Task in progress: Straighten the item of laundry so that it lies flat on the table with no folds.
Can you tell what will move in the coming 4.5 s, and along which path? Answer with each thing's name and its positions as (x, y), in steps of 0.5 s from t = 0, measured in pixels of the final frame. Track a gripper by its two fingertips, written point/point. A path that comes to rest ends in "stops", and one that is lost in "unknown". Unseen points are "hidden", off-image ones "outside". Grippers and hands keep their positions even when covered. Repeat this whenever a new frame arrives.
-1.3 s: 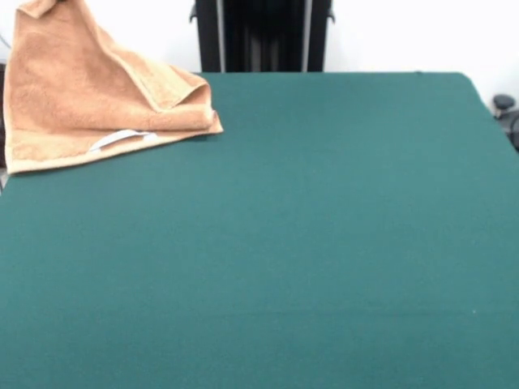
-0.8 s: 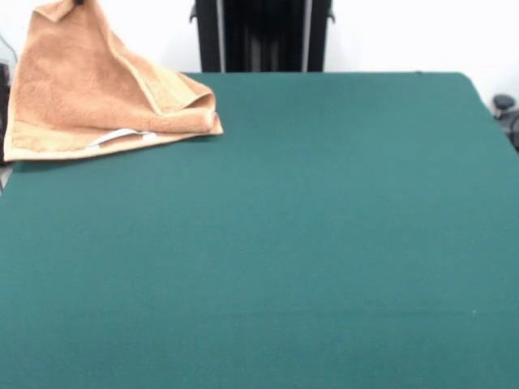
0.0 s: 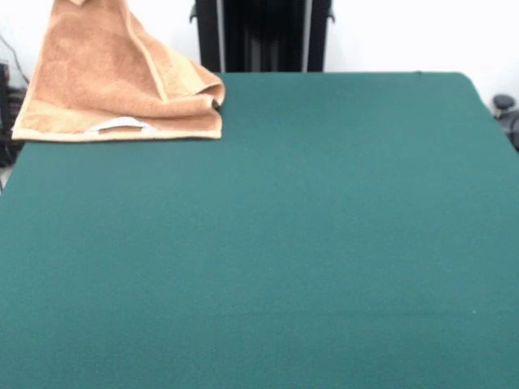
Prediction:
orange towel: (107, 84) (119, 80) (127, 81) (133, 88) stops
gripper: outside outside (130, 2)/(129, 2) (151, 59)/(150, 59) (157, 88)/(156, 88) (154, 84)/(138, 79) (141, 79)/(117, 72) (128, 83)/(104, 75) (130, 91)/(105, 83) (131, 97)/(105, 90)

